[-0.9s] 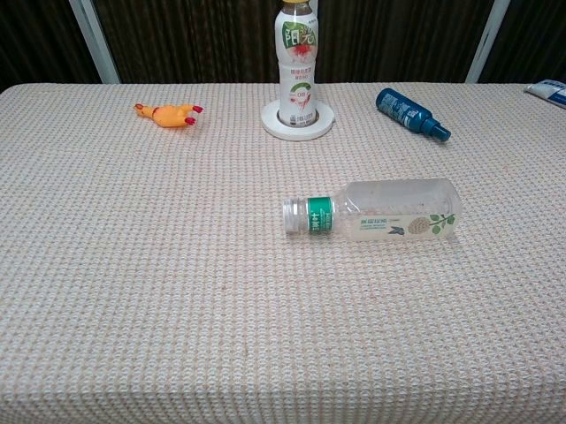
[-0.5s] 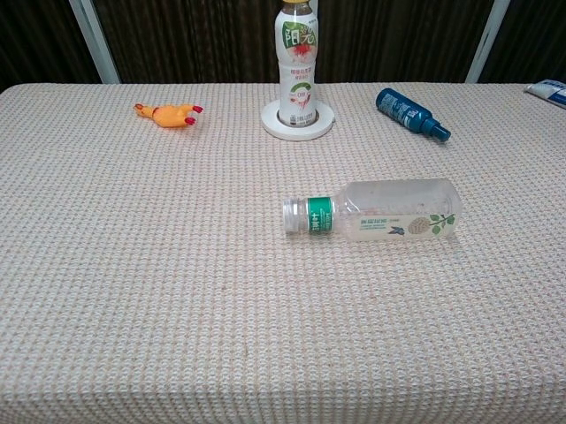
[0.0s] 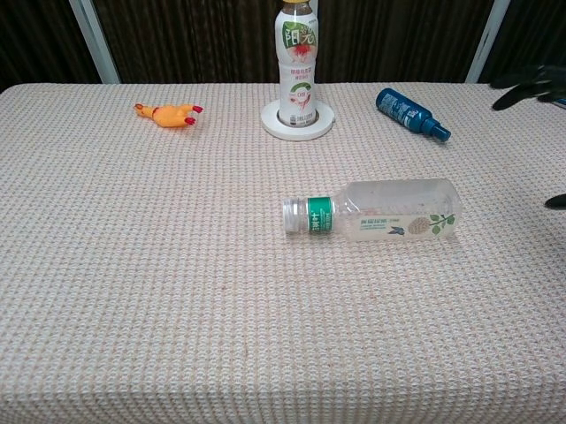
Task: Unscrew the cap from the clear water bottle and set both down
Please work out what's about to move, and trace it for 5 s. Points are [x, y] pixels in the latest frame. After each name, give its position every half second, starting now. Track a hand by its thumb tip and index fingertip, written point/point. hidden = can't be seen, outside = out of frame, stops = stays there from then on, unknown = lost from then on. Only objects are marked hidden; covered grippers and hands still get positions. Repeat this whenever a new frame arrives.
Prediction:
clear plastic bottle with green label: [382, 211] [382, 211] [382, 211] [369, 199] [323, 156] [280, 129] [263, 133] [259, 139] [256, 140] [252, 145] [261, 142]
white bottle cap: [290, 216] [290, 216] [290, 216] [271, 194] [211, 114] [163, 69] [144, 73] [141, 78] [137, 82] [131, 90] [139, 85]
left robot hand: outside outside outside outside [34, 96]/[53, 0] [82, 98]/[101, 0] [128, 104]/[143, 0] [141, 101]/[150, 0] [134, 97]/[149, 0] [133, 91]/[150, 0] [123, 107]/[159, 4]
right robot hand: [546, 204]/[493, 108] [430, 232]/[398, 165] [390, 238]/[365, 186] [376, 223]/[354, 172] [334, 180]/[317, 121] [296, 155]/[282, 92] [280, 158]/[266, 95] [276, 164]/[261, 100] [272, 162]/[258, 100] [269, 169]/[254, 107] [278, 167]/[262, 104]

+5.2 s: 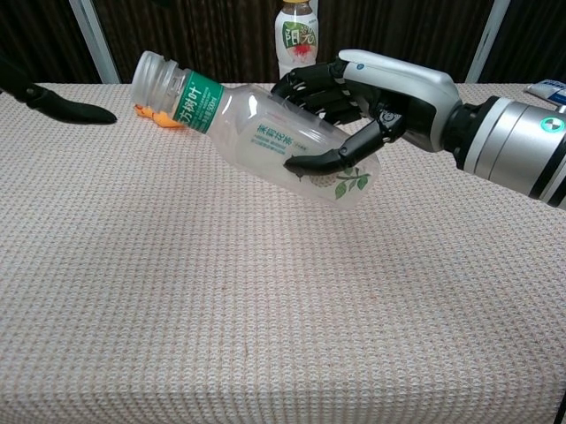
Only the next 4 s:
clear plastic bottle with green label: [268, 139] [260, 132] [255, 125] [255, 123] [260, 122] [320, 128] [381, 135] [380, 165] [368, 190]
white bottle cap: [147, 79] [134, 64] [126, 51] [126, 46] [120, 39] [88, 69] [77, 159] [90, 209] [96, 212]
left robot hand: [116, 119]/[165, 7] [126, 96]/[164, 22] [127, 86]/[161, 24] [129, 80]/[150, 25] [124, 73]/[142, 17] [91, 97]/[102, 46] [68, 173]/[90, 136] [39, 183]/[70, 114] outside
right robot hand: [285, 163]/[269, 101] [279, 158]/[264, 94] [273, 153]/[263, 89] [274, 151]/[263, 87] [279, 150]/[267, 86] [333, 154]/[317, 92] [387, 156]/[367, 101] [386, 184]/[361, 136] [419, 171]/[391, 115]

